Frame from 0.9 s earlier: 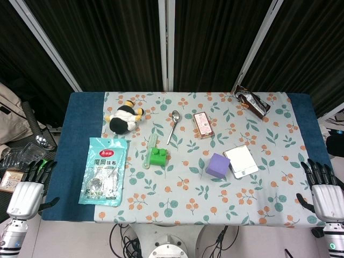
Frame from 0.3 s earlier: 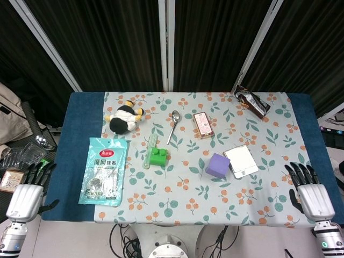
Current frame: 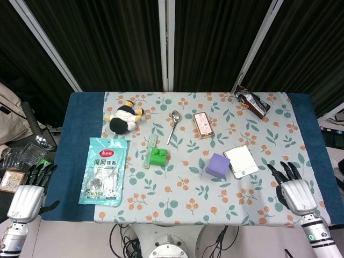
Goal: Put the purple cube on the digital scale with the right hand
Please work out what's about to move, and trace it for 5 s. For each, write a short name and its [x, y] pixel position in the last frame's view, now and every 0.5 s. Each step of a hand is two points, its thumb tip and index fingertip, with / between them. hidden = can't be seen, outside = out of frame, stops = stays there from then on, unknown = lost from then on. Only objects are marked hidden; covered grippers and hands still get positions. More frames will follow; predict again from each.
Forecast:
purple cube: [218, 166] [218, 166] [218, 166] [218, 166] [218, 166] [218, 166] [217, 166] [216, 164] [233, 158] [245, 158] [245, 159]
right hand: [278, 187]/[268, 164] [259, 183]/[247, 164] [247, 183]/[234, 166] [243, 184]/[230, 165] [243, 182]/[230, 164] [238, 180]/[224, 155] [229, 176]/[211, 149] [223, 173]/[206, 150] [240, 167]/[229, 146] [253, 167]/[245, 144] [252, 168]/[244, 146]

